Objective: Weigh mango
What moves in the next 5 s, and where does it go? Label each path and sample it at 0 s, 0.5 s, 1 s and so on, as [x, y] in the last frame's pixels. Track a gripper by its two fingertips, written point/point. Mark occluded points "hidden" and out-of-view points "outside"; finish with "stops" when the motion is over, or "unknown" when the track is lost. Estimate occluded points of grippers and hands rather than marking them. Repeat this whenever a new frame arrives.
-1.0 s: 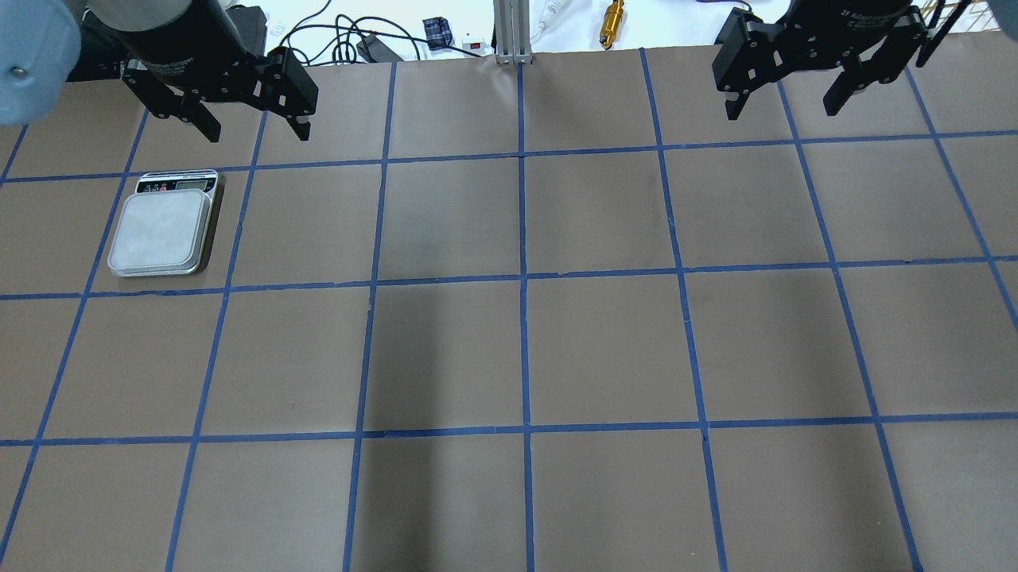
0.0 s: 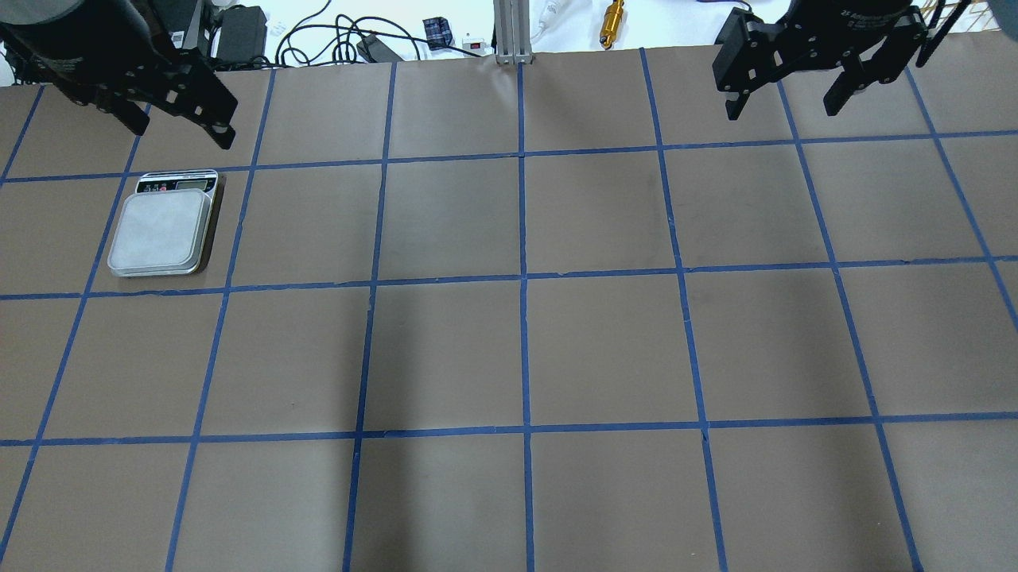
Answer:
robot's left gripper: [152, 130]/[232, 142] [32, 144]/[94, 180] outside outside outside outside outside outside outside outside outside

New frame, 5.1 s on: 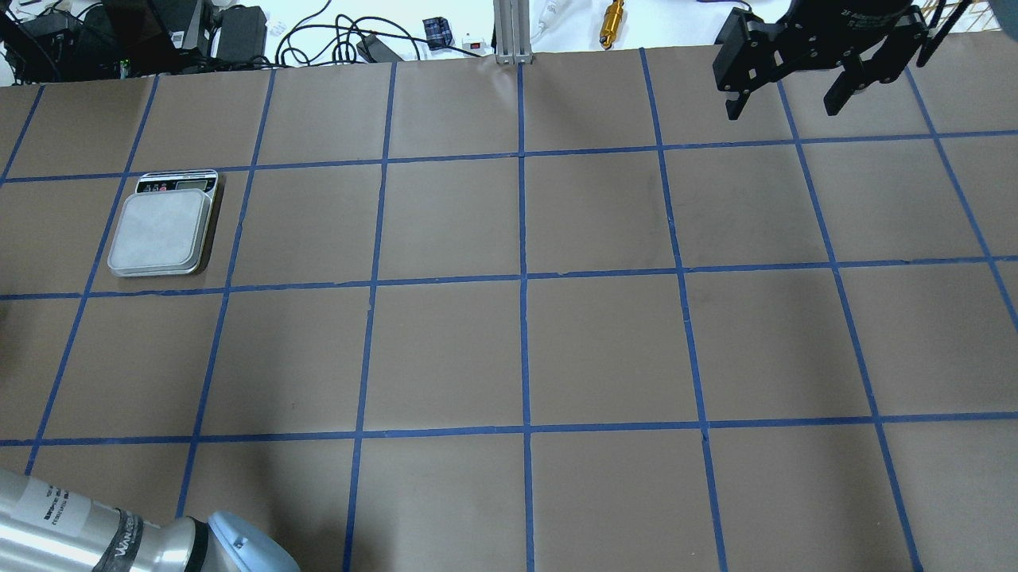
red-yellow mango: hidden hidden [33, 226] [111, 211] [133, 211] [141, 211] stops
robot's left gripper: outside outside [46, 211]/[34, 245] [125, 207]/[116, 239] [147, 210]/[139, 241] [156, 208]/[149, 241] [146, 196]/[136, 243] [82, 171]/[69, 223] [16, 170]/[0, 231] outside [93, 175]/[134, 219]

